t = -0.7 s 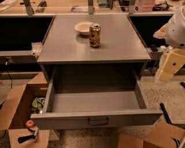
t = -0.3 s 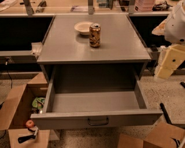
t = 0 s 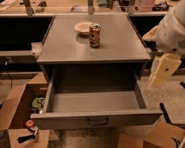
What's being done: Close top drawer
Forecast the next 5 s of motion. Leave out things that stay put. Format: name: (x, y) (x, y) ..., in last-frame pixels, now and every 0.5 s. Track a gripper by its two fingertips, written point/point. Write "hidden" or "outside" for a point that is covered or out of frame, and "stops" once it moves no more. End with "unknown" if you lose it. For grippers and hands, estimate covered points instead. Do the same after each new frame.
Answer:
grey top drawer: (96, 97) (96, 97) (96, 97) (96, 97) (96, 97) (96, 97) (96, 97) (96, 97) (96, 97) (96, 95) (96, 91)
robot gripper: (142, 38)/(153, 89) (131, 61)/(145, 111) (127, 81)/(138, 120) (126, 100)/(133, 123) (126, 119)/(127, 126) (125, 131)/(125, 136) (124, 136)/(125, 140) (125, 132)/(125, 136) (125, 127)/(126, 131) (124, 123)/(126, 131) (124, 116)/(130, 138)

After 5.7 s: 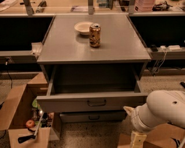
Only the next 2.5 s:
robot gripper: (124, 108)/(134, 147) (124, 108)/(130, 134) (124, 108)/(127, 121) (123, 107)/(124, 110) (123, 102)/(124, 105) (123, 100)/(124, 103)

